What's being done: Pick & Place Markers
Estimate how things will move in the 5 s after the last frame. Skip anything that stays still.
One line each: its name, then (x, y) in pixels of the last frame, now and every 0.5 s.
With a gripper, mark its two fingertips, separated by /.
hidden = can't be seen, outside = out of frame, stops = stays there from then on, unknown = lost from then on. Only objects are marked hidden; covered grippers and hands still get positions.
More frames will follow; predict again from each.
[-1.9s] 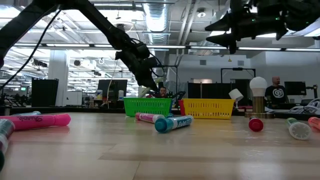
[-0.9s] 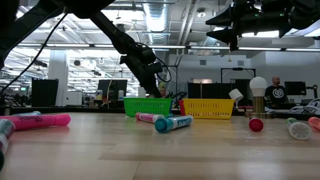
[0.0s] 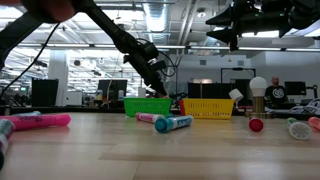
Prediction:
robot's left gripper: (166, 94)/(166, 94) (168, 60)/(169, 59) (135, 29)/(136, 25) (108, 38)/(111, 33) (66, 73)/(72, 70) (50, 78)/(61, 74) (39, 85)/(64, 77) (17, 100)/(46, 95) (11, 111)/(39, 107) (13, 114)/(39, 110) outside/(28, 130)
robot's right gripper: (206, 24)/(206, 33) (206, 24)/(206, 33) (206, 25)/(206, 34) (206, 25)/(206, 34) (206, 25)/(206, 34) (206, 27)/(206, 36) (206, 31)/(207, 40) stops

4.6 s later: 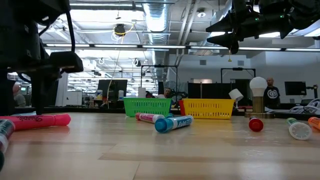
blue highlighter: (23, 116) (19, 116) (21, 116) (32, 97) (83, 37) (111, 35) (131, 50) (144, 64) (153, 76) (154, 85) (155, 93)
robot's left gripper: (11, 119)/(37, 115) (0, 132)/(26, 130) (11, 131)/(21, 131) (27, 106)/(35, 105) (96, 38)/(98, 33) (110, 23)/(112, 17) (133, 53)/(136, 49) (148, 63)/(150, 61) (154, 79)/(156, 79) (153, 88)/(153, 88) (157, 96)/(157, 97)

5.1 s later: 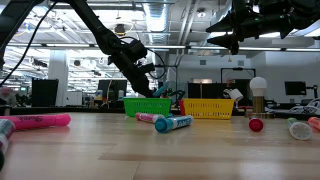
robot's left gripper: (154, 98)/(154, 99) (153, 98)/(153, 99) (153, 97)/(154, 99) (153, 46)/(156, 44) (148, 11)/(149, 1) (142, 0)/outside (106, 32)/(113, 16) (33, 79)/(45, 69) (30, 92)/(43, 85) (30, 103)/(43, 98) (26, 122)/(39, 118)

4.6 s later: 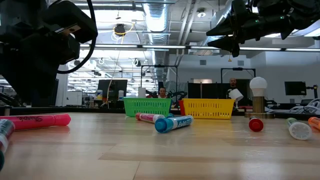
pink Sharpie highlighter: (33, 122) (32, 122) (31, 122) (32, 122) (38, 120) (57, 114) (78, 106) (109, 71) (131, 56) (144, 67) (154, 79)
robot's left gripper: (31, 103)/(44, 98) (25, 127)/(38, 124) (13, 141)/(27, 138) (18, 141)/(26, 140) (43, 129)/(49, 129) (66, 116)/(72, 116) (78, 114)/(83, 114) (114, 73)/(116, 71) (137, 51)/(138, 48) (148, 69)/(149, 69) (155, 82)/(156, 82)

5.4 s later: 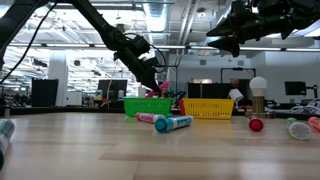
pink Sharpie highlighter: (158, 89) (156, 95) (157, 96) (156, 97) hidden hidden hidden hidden hidden hidden hidden
robot's left gripper: (159, 91)/(160, 91) (155, 97)/(155, 97) (153, 100)/(154, 100) (153, 100)/(154, 100) (153, 98)/(155, 99) (164, 59)/(166, 57) (167, 34)/(170, 27) (154, 26)/(161, 13) (130, 12)/outside (135, 18)/(144, 3) (119, 45)/(125, 38)
robot's right gripper: (206, 36)/(207, 44) (206, 36)/(207, 44) (206, 36)/(207, 44) (206, 36)/(207, 44) (206, 36)/(207, 44) (206, 36)/(207, 44) (207, 37)/(207, 45) (207, 40)/(208, 48) (207, 40)/(208, 48) (208, 40)/(209, 49) outside/(220, 15)

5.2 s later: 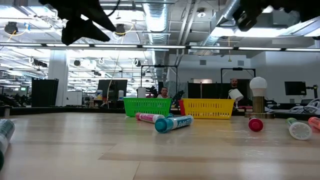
orange highlighter: (317, 123) (317, 123) (317, 123) (317, 123) (317, 123) (317, 123) (314, 125) (300, 123) (294, 81) (289, 48) hidden
green highlighter: (297, 128) (297, 128) (297, 128) (297, 128) (297, 128) (297, 128) (297, 128) (267, 127) (259, 126) (253, 126) (253, 126)
red marker: (255, 123) (255, 123) (255, 123) (255, 123) (255, 123) (255, 123) (255, 123) (252, 123) (246, 123) (242, 123) (242, 123)
robot's left gripper: (111, 41)/(114, 31) (94, 41)/(93, 29) (88, 56)/(86, 45) (88, 56)/(87, 45) (88, 56)/(87, 45) (89, 55)/(87, 45) (89, 53)/(87, 43) (89, 53)/(87, 43) (90, 53)/(88, 42) (90, 52)/(88, 41) (92, 46)/(89, 36)
robot's right gripper: outside outside outside/(293, 59) outside/(302, 78) outside/(308, 102) outside/(309, 114) outside/(305, 124) (313, 138)/(303, 135) (295, 118)/(292, 117) (295, 26)/(290, 31) outside

